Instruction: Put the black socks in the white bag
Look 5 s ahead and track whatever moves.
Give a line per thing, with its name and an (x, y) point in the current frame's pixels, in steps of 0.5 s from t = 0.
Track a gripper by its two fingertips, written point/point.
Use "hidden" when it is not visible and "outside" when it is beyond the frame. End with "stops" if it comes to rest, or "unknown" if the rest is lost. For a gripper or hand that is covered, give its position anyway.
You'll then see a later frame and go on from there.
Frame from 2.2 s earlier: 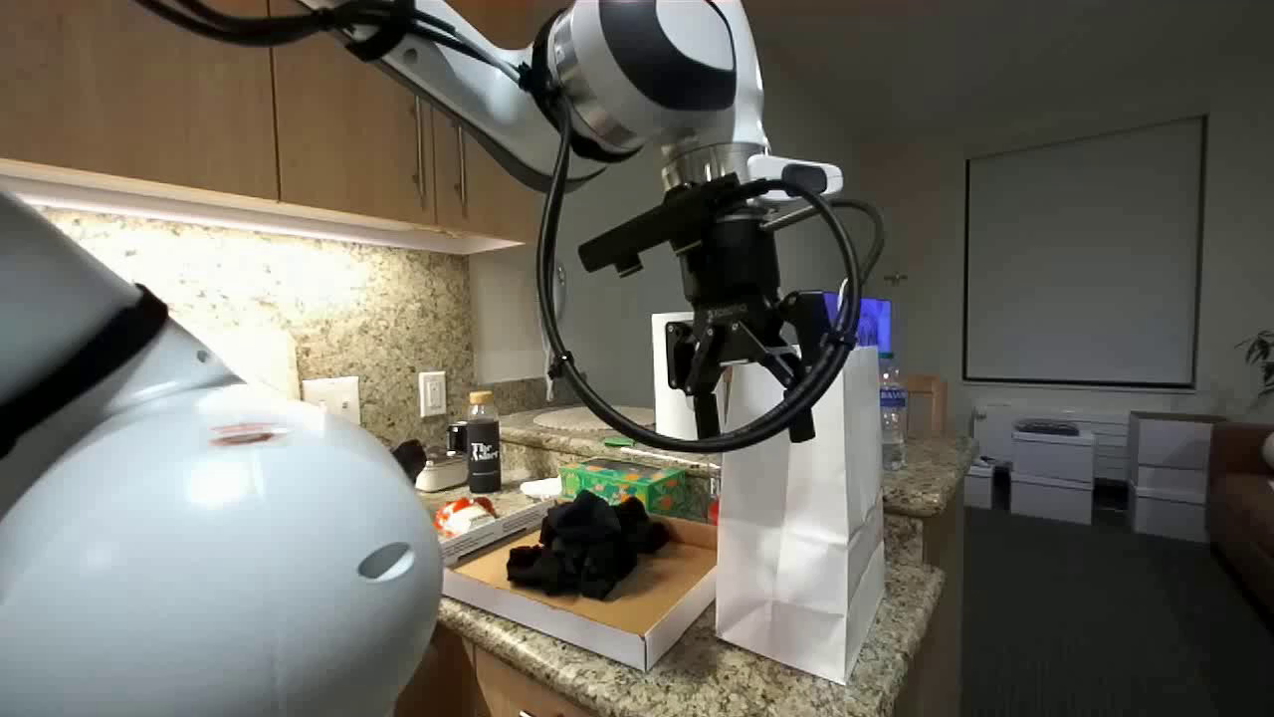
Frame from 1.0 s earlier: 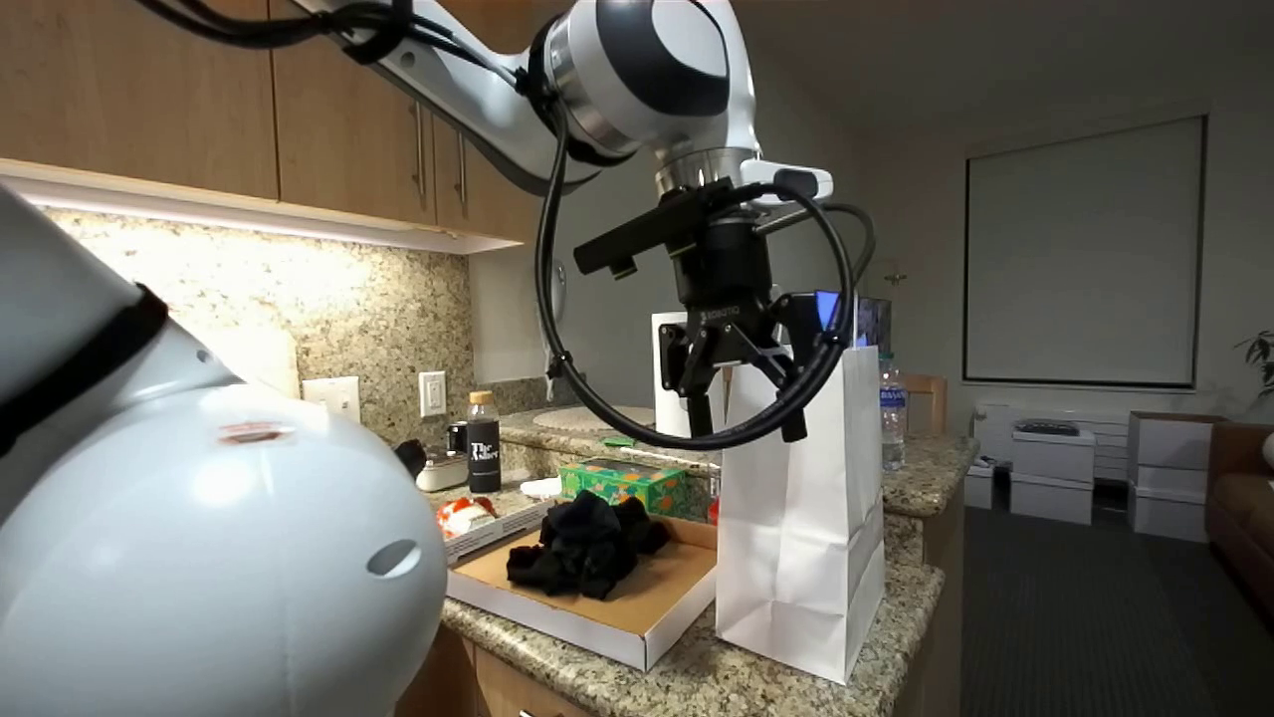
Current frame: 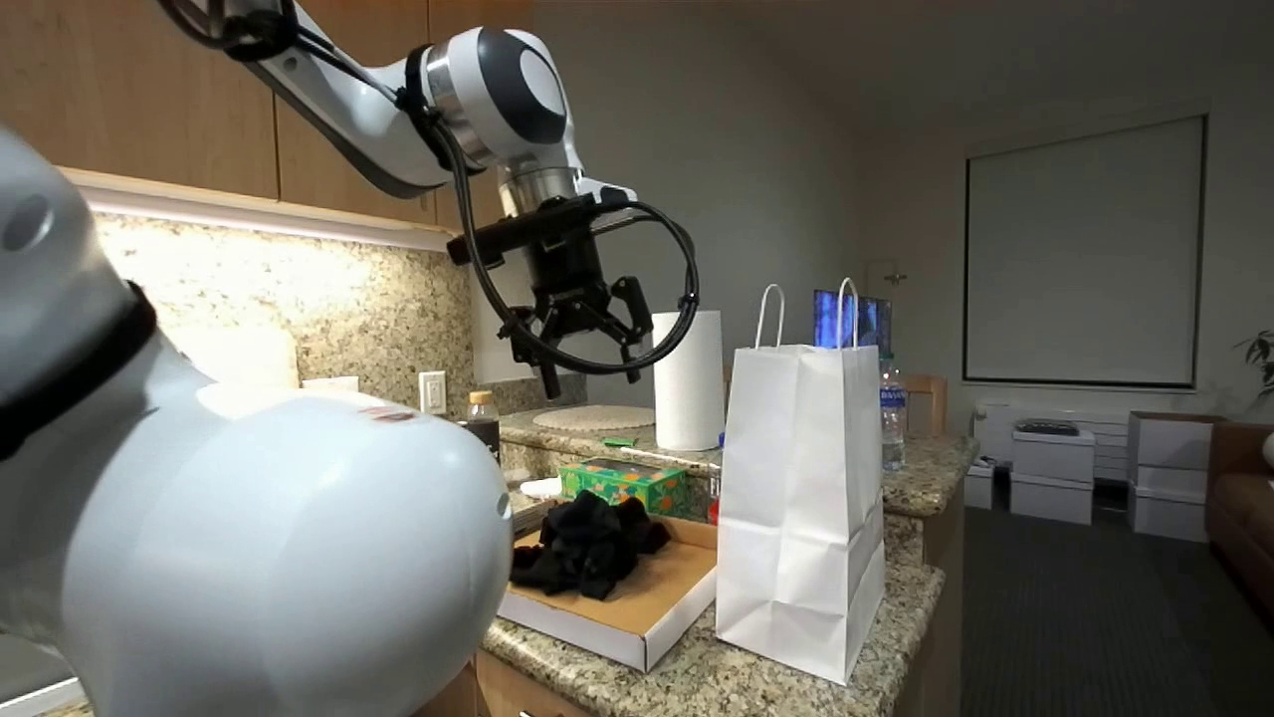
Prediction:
gripper: (636, 383)/(563, 398) (598, 365)/(536, 380) (592, 373)/(533, 385) (590, 393)/(533, 403) (594, 439)/(542, 443) (600, 486)/(552, 485) (593, 501)/(564, 499) (584, 515)/(578, 514) (574, 496)/(569, 495) (554, 446)/(548, 446) (567, 463)/(544, 463)

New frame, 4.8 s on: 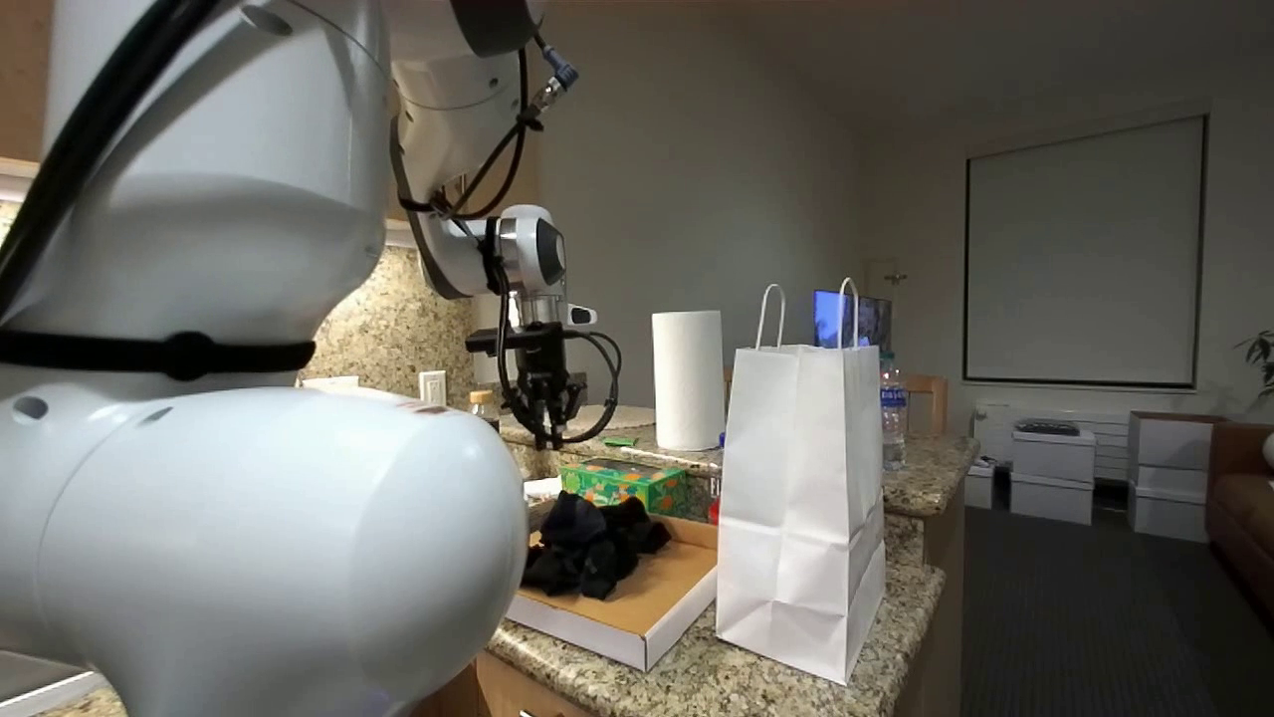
black sock bundle: (607, 524) (607, 524) (607, 524) (607, 524) (607, 524) (595, 516) (578, 505) (567, 485) (557, 442) (561, 388) (591, 318)
gripper: (558, 448)/(544, 449) (584, 481)/(549, 479) (599, 508)/(556, 504) (588, 528)/(562, 525) (572, 533)/(567, 532) (557, 514)/(553, 513) (546, 471)/(542, 471) (546, 442)/(541, 442) (543, 401)/(538, 402) (546, 346)/(541, 347) (575, 274)/(570, 275)

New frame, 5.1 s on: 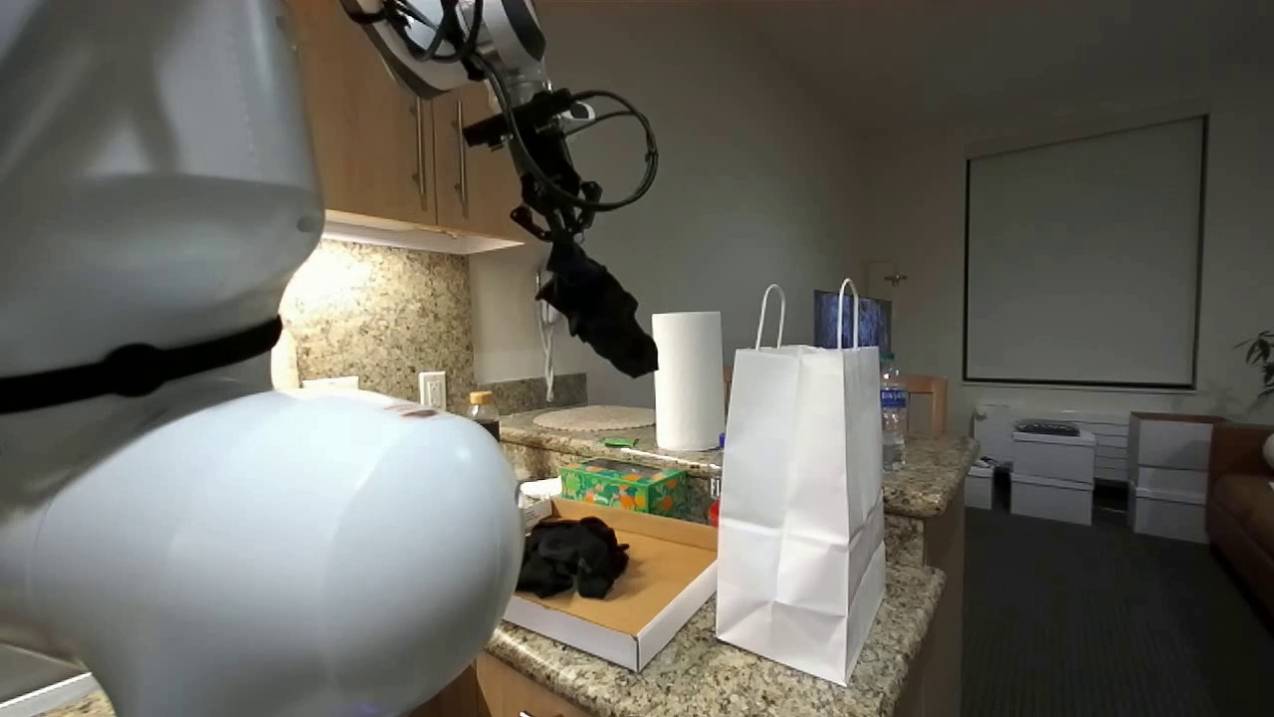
black sock bundle: (595, 309) (652, 235) (709, 161) (738, 187) (764, 229) (789, 270) (789, 298) (784, 354) hidden hidden hidden
gripper: (580, 263)/(575, 265) (630, 184)/(626, 186) (700, 111)/(695, 112) (754, 106)/(749, 106) (767, 182)/(763, 182) (785, 229)/(780, 228) (785, 246)/(781, 245) (795, 246)/(768, 240) (810, 238)/(758, 227) (778, 224)/(723, 219) (664, 220)/(609, 225)

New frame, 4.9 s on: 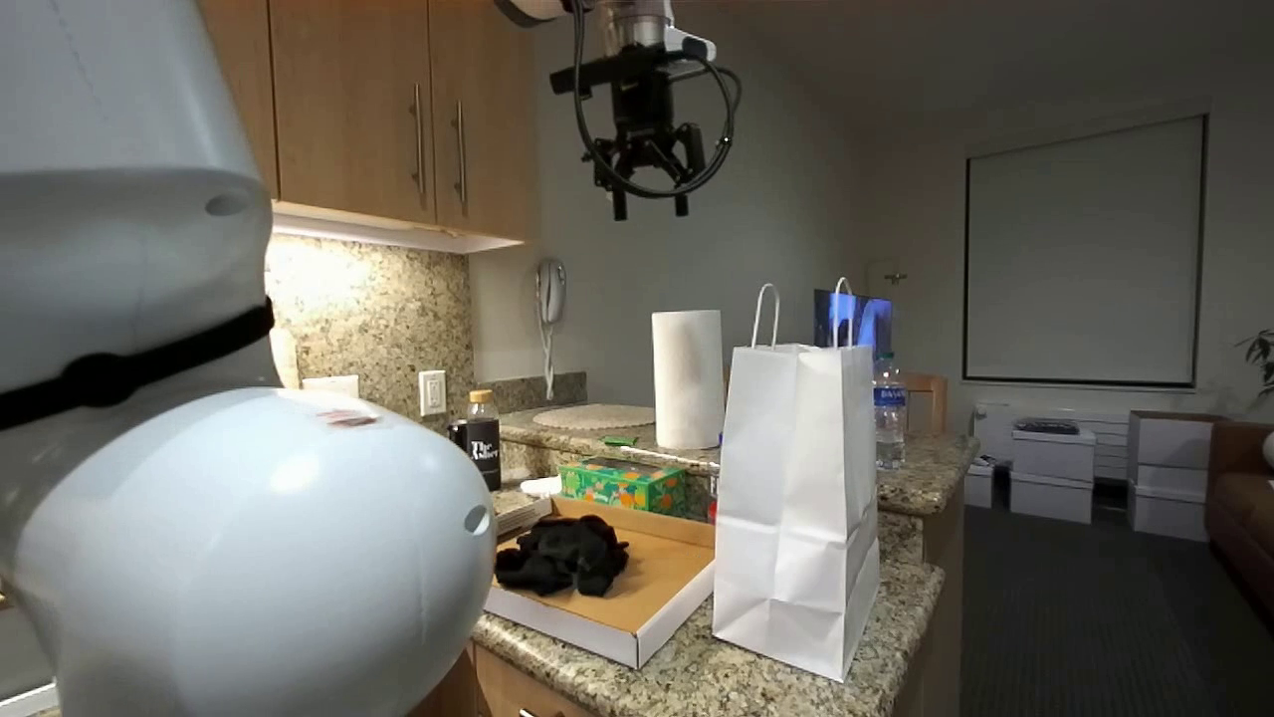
black sock bundle: (575, 556) (575, 556) (575, 556) (575, 556) (575, 556) (575, 559) (577, 560) (576, 524) (574, 483) (576, 430) (587, 331)
gripper: (680, 216)/(625, 221) (604, 264)/(547, 270) (608, 355)/(555, 362) (610, 445)/(557, 448) (603, 514)/(548, 515) (604, 556)/(558, 555) (583, 558)/(563, 558) (573, 546)/(564, 546) (571, 493)/(562, 494) (575, 394)/(567, 396) (588, 295)/(580, 297)

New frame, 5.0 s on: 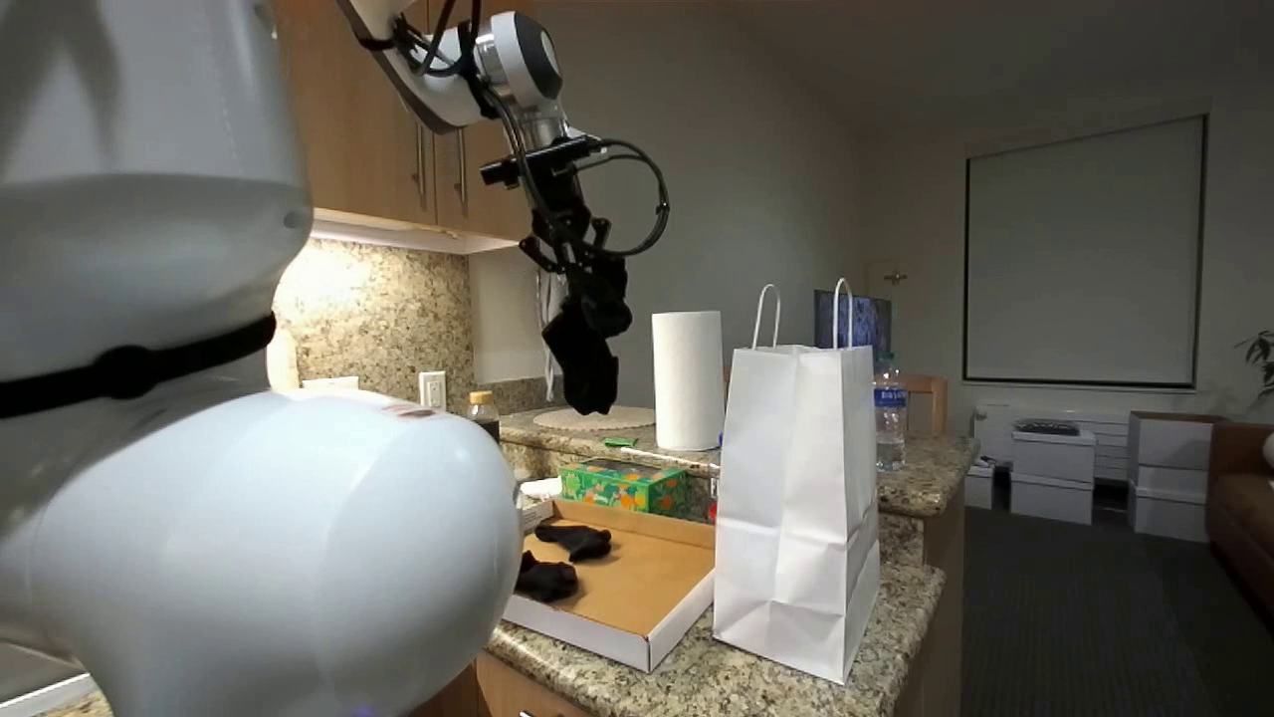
black sock bundle: (587, 331) (621, 238) (687, 165) (765, 137) (792, 205) (789, 263) (794, 295) (798, 319) hidden hidden hidden
gripper: (588, 295)/(580, 297) (618, 201)/(610, 204) (684, 121)/(676, 125) (760, 92)/(752, 95) (788, 161)/(780, 164) (782, 218)/(775, 220) (782, 246)/(775, 248) (792, 289)/(785, 290) (808, 285)/(778, 290) (804, 249)/(759, 259) (713, 193)/(666, 209)

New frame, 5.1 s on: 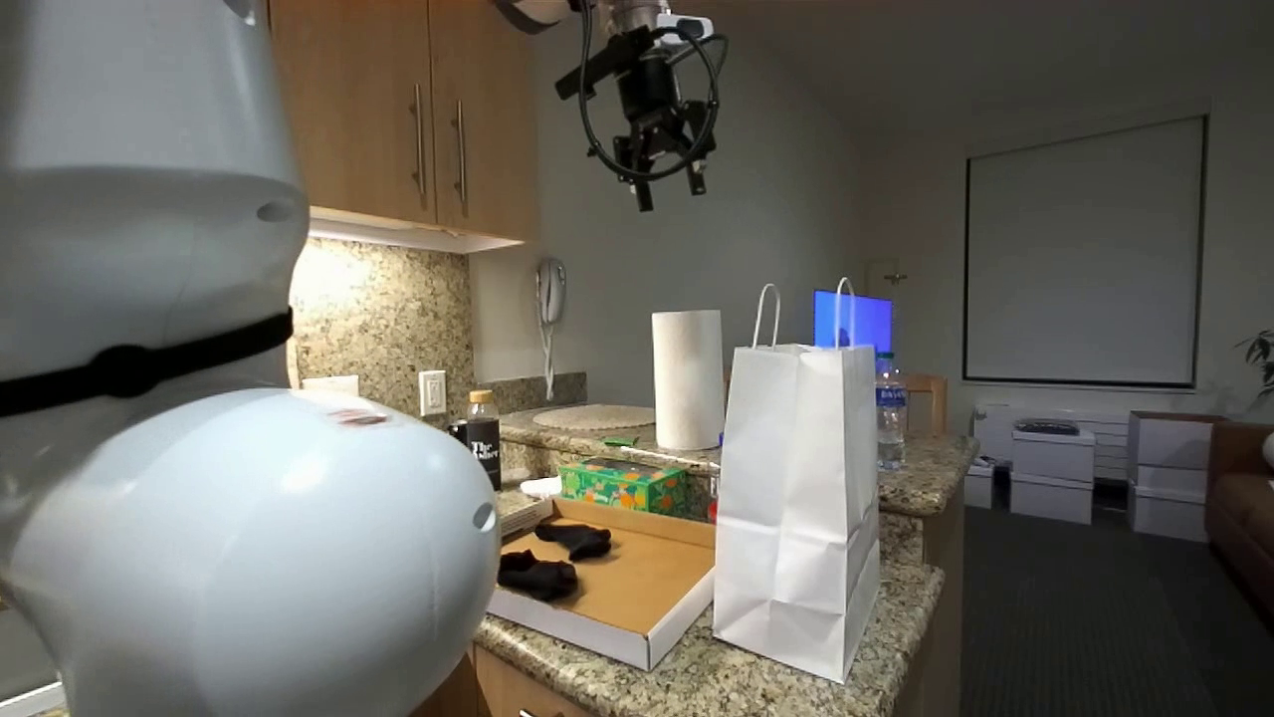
gripper: (699, 195)/(652, 211) (637, 234)/(587, 249) (616, 291)/(564, 301) (600, 361)/(548, 370) (610, 443)/(558, 450) (610, 457)/(558, 463) (614, 463)/(562, 469) (616, 491)/(566, 495) (613, 523)/(564, 526) (600, 539)/(564, 540) (583, 539)/(571, 538)

